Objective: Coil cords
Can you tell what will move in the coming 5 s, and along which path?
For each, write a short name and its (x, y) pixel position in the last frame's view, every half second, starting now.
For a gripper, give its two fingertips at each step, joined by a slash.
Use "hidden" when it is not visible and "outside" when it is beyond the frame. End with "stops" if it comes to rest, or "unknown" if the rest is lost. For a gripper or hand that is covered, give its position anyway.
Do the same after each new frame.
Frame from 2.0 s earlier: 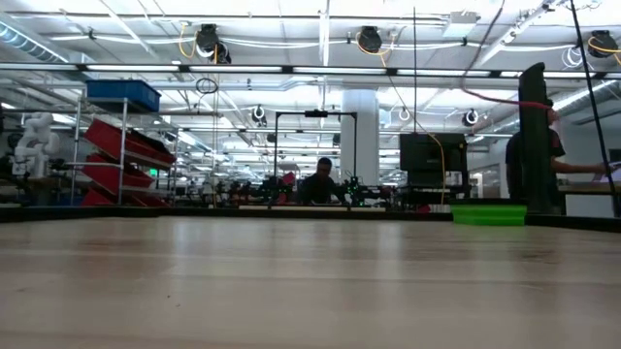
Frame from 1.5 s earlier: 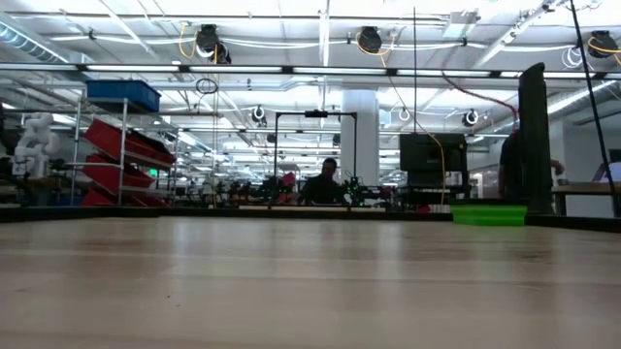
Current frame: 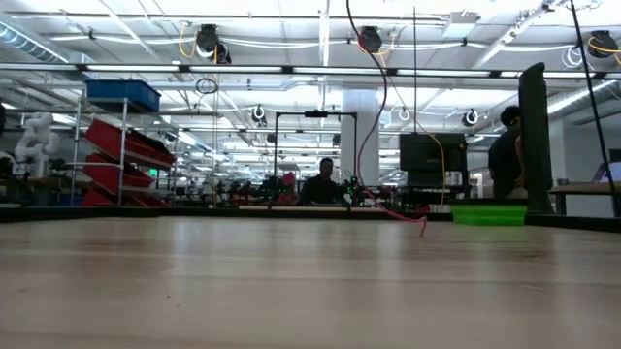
red cord: (370, 135) (345, 124) (346, 126) (347, 131) (363, 126) (392, 114) (425, 105) (423, 96) (429, 54) (363, 46) hidden
black spool: hidden hidden hidden hidden hidden (347, 2) (347, 3) (331, 20) (327, 23) (351, 27) (348, 4)
robot's left gripper: outside outside outside outside outside outside outside (305, 19)/(305, 18) (296, 25)/(296, 25) (317, 32)/(317, 32) outside
robot's right gripper: outside (386, 3)/(377, 19) (364, 66)/(354, 78) (353, 81)/(350, 87) (366, 90)/(366, 90) (396, 48)/(396, 48) (425, 57)/(425, 57) (443, 28)/(443, 28) outside outside outside

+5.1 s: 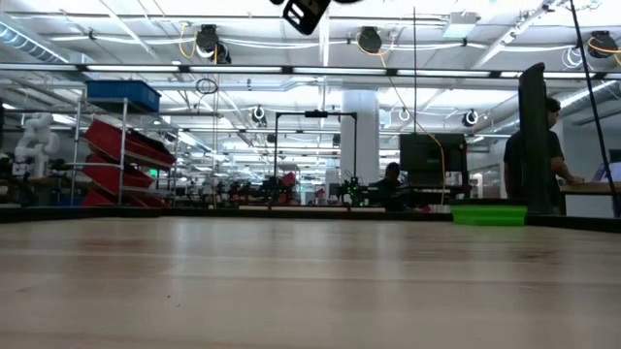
red cord: hidden (350, 47) (345, 66) (328, 66) (323, 65) (327, 74) (369, 115) (417, 147) hidden hidden (331, 34)

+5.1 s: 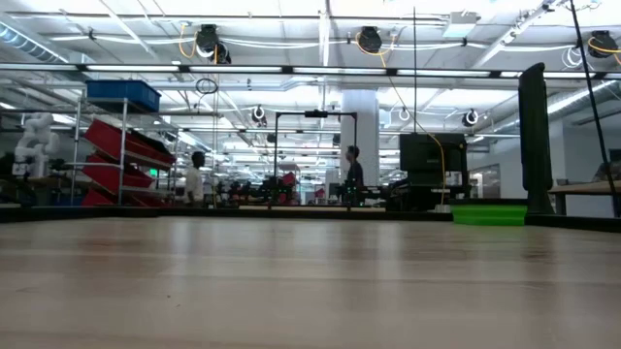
red cord: (331, 34) (319, 56) (315, 106) (339, 112) (337, 112) (334, 112) (328, 107) (308, 82) (305, 74) (307, 70) (309, 67)

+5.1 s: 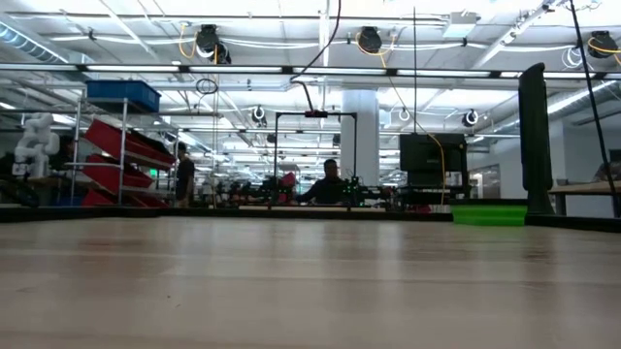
red cord: (310, 66) (309, 64) (306, 63) (314, 68) (330, 71) (337, 64) (327, 58) (319, 52) (313, 61) (319, 59) (322, 56)
robot's left gripper: outside (323, 2)/outside (332, 15)/(355, 6) (356, 42)/(380, 33) (385, 33)/(410, 19) (383, 24)/(409, 8) (377, 15)/outside (372, 7)/outside (358, 15)/(383, 3) (362, 11)/(379, 2) (363, 9)/(377, 2)

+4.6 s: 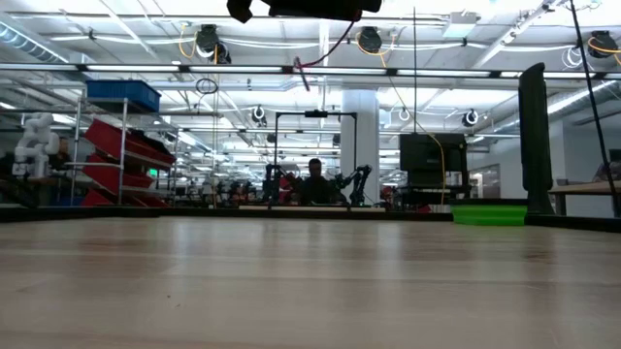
red cord: (321, 58) (322, 55) (324, 56) (344, 61) (365, 65) (377, 51) (389, 22) hidden hidden hidden hidden
robot's left gripper: (362, 11)/(379, 2) (364, 9)/(375, 4) (356, 18)/(356, 18) (371, 50)/(372, 50) (380, 44)/(380, 44) (393, 27)/(393, 27) (400, 6)/(401, 6) outside outside outside outside

